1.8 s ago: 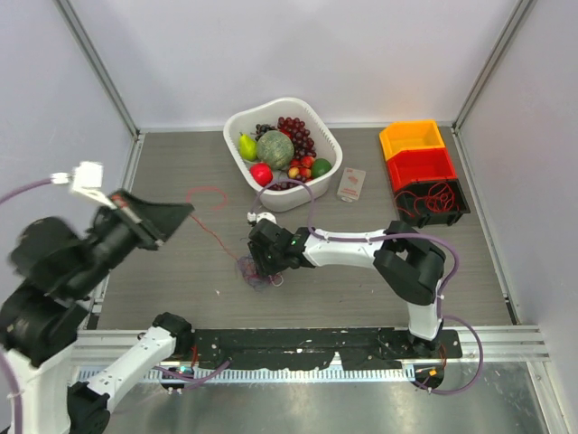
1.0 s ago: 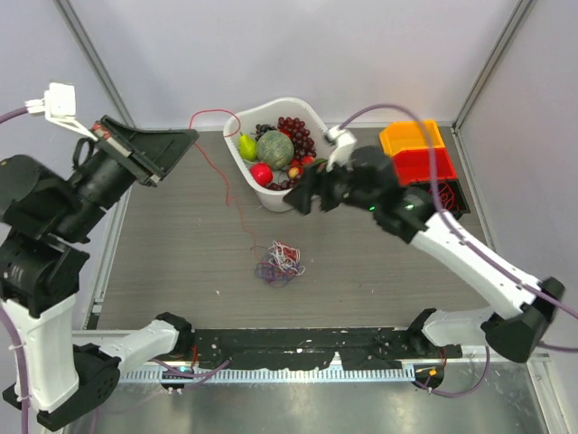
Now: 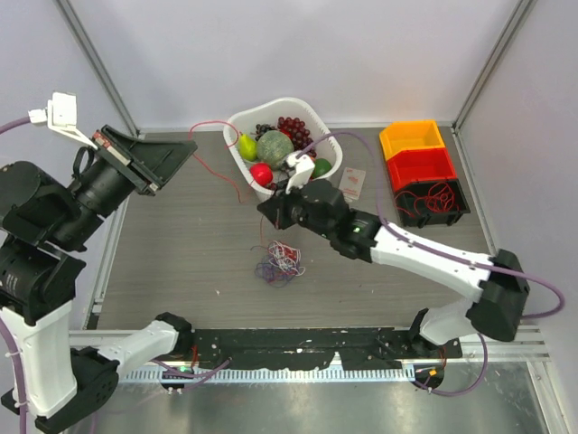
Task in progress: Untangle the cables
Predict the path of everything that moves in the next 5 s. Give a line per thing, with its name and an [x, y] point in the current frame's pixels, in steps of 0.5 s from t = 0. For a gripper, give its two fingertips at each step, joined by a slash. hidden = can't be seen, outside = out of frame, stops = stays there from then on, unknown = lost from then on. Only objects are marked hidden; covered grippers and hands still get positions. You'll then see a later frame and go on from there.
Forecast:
red cable: [233, 176] [322, 134] [375, 157] [413, 191] [433, 195] [436, 195] [438, 194] [435, 196] stops
robot's left gripper: [198, 140]/[198, 140] [264, 196]/[265, 195] [268, 219]/[284, 210] [259, 231]/[277, 224] [250, 236]/[270, 232] [248, 235]/[269, 233] [246, 236]/[267, 233] [245, 236]/[266, 234] [244, 237]/[266, 235] [243, 239]/[264, 236] [236, 249]/[260, 245]
robot's right gripper: [259, 207]/[260, 206] [327, 86]/[327, 86] [391, 102]/[392, 102] [456, 131]/[456, 131] [480, 161]/[480, 161] [462, 170]/[463, 170] [464, 146]/[465, 146] [458, 167]/[458, 167] [449, 196]/[449, 196] [433, 199]/[440, 206] [409, 180]/[429, 191]

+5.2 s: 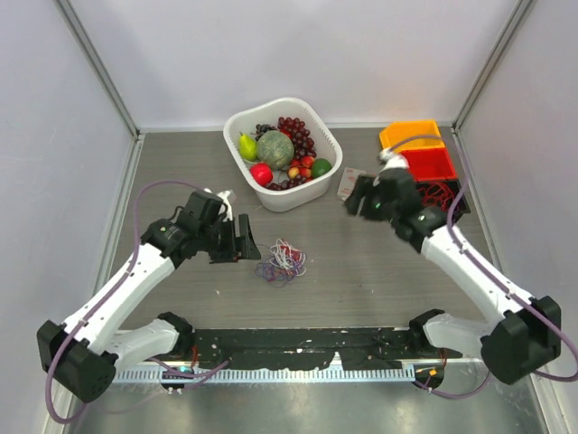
purple cable: [276, 269] [276, 269] [275, 267] [247, 247] [190, 208] [200, 198] [195, 193] [184, 186] [243, 195] [293, 233] [301, 272]
purple cable: [279, 270] [279, 270] [279, 268] [277, 266] [273, 268] [268, 270] [262, 273] [224, 296] [214, 302] stops
purple cable: [275, 272] [275, 272] [276, 270] [275, 267] [270, 270] [264, 270] [258, 275] [217, 305] [205, 316] stops
white cable: [286, 259] [286, 258] [285, 257] [281, 260] [269, 266] [262, 269] [255, 273] [209, 291] [197, 297] stops
red and white cable tangle: [285, 259] [285, 259] [285, 258] [281, 260] [271, 266] [264, 270] [257, 274] [211, 291] [199, 297] stops
robot's left gripper: [238, 259]/[259, 255] [253, 264]/[269, 259] [267, 271]/[268, 270] [231, 201]/[231, 201] [117, 133]/[117, 133] [155, 111]/[156, 111] [142, 117]/[142, 117] [155, 137]/[156, 137] [174, 147]/[174, 147] [272, 258]/[273, 258] [268, 266]/[280, 267]
robot's right gripper: [349, 203]/[369, 206] [286, 269]/[302, 264] [281, 269]/[297, 264] [287, 263]/[298, 261] [294, 266]/[309, 263] [259, 253]/[275, 237] [240, 248]/[242, 247] [228, 188]/[229, 188] [247, 164]/[248, 164] [326, 264]/[326, 264] [313, 273]/[313, 272]

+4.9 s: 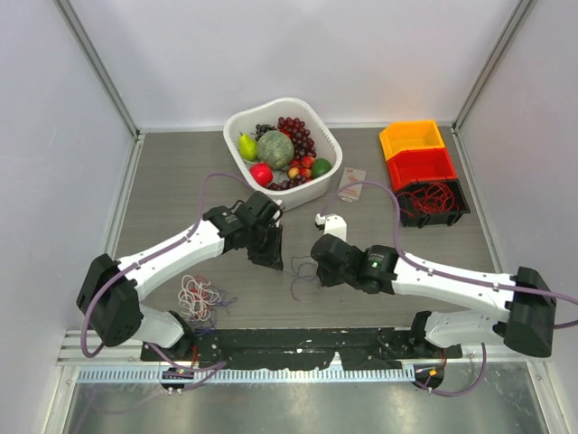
purple cable: [304, 276] [293, 265] [285, 252] [287, 249] [289, 248] [289, 248] [361, 195] [407, 167] [419, 166] stops
robot's left gripper: [278, 267]/[282, 267] [240, 261]/[260, 260] [223, 258]/[243, 255] [231, 257]/[252, 255] [228, 255]/[248, 253] [225, 255]/[246, 253] [229, 251]/[250, 251] [232, 247]/[254, 248] [216, 251]/[244, 249] [182, 273]/[213, 255] [212, 301]/[219, 295]
robot's right gripper: [320, 273]/[320, 273] [294, 254]/[300, 252] [297, 254]/[318, 245] [281, 242]/[303, 251] [301, 247]/[316, 258] [305, 252]/[312, 256] [357, 200]/[357, 200] [435, 147]/[435, 147] [431, 162]/[437, 165] [410, 156]/[425, 161] [323, 221]/[337, 221]

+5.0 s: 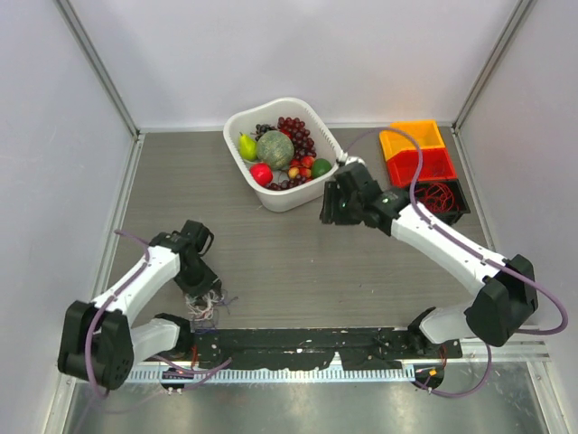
purple cable: [216, 305] [249, 279] [262, 269] [265, 269] [265, 261] [299, 198] [337, 144] [391, 157] [418, 167] stops
purple cable: [206, 319] [237, 288] [251, 277] [252, 276] [249, 272] [242, 274] [236, 276] stops
white cable: [202, 304] [241, 276] [256, 266] [257, 267] [255, 266] [248, 265] [241, 265] stops
red and white cable tangle: [202, 301] [239, 274] [254, 264] [256, 265] [252, 263] [246, 262] [241, 261] stops
robot's left gripper: [208, 304]/[218, 295] [247, 247]/[250, 245] [238, 259]/[259, 243] [246, 270]/[266, 255] [243, 271]/[258, 264] [243, 270]/[254, 264] [227, 265]/[248, 255] [230, 254]/[251, 246] [225, 258]/[247, 250] [222, 266]/[244, 258] [226, 272]/[239, 267]
robot's right gripper: [323, 216]/[338, 217] [298, 262]/[311, 261] [271, 268]/[283, 264] [285, 260]/[300, 253] [285, 257]/[285, 257] [330, 147]/[331, 147] [351, 140]/[351, 140] [402, 155]/[402, 155] [426, 171]/[427, 171] [402, 171]/[414, 174] [278, 276]/[289, 273]

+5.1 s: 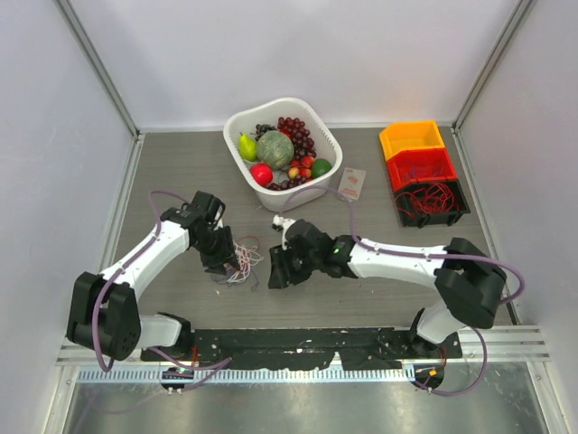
purple cable: [236, 276] [236, 276] [260, 240] [318, 201] [328, 207] [313, 225] [312, 225] [314, 245] [314, 251] [316, 251] [322, 249]
robot's left gripper: [226, 272]/[238, 268] [224, 266]/[241, 256] [246, 267]/[256, 260] [239, 267]/[250, 260] [227, 252]/[243, 243] [231, 243]/[249, 231] [228, 243]/[247, 231] [232, 243]/[251, 230] [233, 242]/[252, 229] [229, 246]/[247, 234] [230, 247]/[248, 234]
robot's right gripper: [271, 284]/[282, 280] [252, 280]/[254, 280] [267, 260]/[267, 260] [373, 129]/[373, 129] [338, 168]/[338, 168] [326, 243]/[326, 243] [324, 225]/[324, 225] [333, 238]/[333, 238] [326, 240]/[333, 240] [319, 239]/[337, 239] [336, 236]/[336, 236]

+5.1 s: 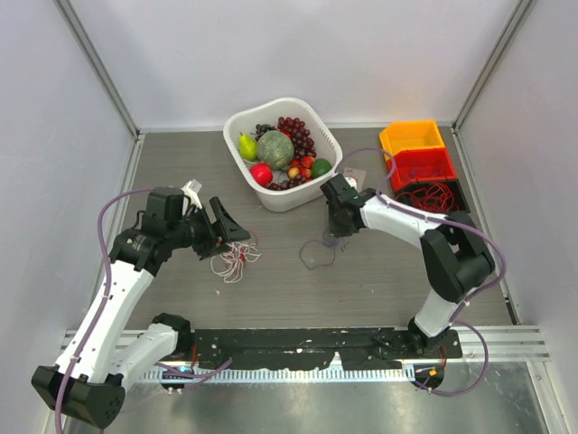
purple cable: [322, 249] [379, 166] [418, 168] [420, 169] [423, 170] [423, 170] [423, 170] [423, 170] [423, 170] [423, 170] hidden
white cable: [233, 260] [233, 260] [233, 260] [233, 260] [233, 260] [234, 262] [243, 273] [257, 279] [252, 273] [262, 259] [322, 182]
red and white cable tangle: [238, 256] [238, 256] [238, 256] [238, 256] [238, 256] [238, 257] [239, 267] [251, 274] [247, 269] [245, 265] [241, 261]
robot's left gripper: [230, 247]/[248, 234] [230, 242]/[250, 231] [226, 241]/[247, 231] [226, 245]/[247, 235] [214, 254]/[237, 242] [217, 279]/[241, 268] [263, 281]/[265, 281] [241, 269]/[263, 263] [227, 275]/[253, 266] [227, 269]/[251, 263] [218, 267]/[242, 261]
robot's right gripper: [338, 234]/[338, 234] [402, 146]/[403, 146] [426, 162]/[426, 162] [436, 162]/[437, 163] [425, 157]/[440, 161] [330, 212]/[346, 210] [311, 243]/[337, 240] [282, 268]/[299, 263] [270, 284]/[279, 280] [280, 267]/[280, 267] [332, 167]/[332, 166]

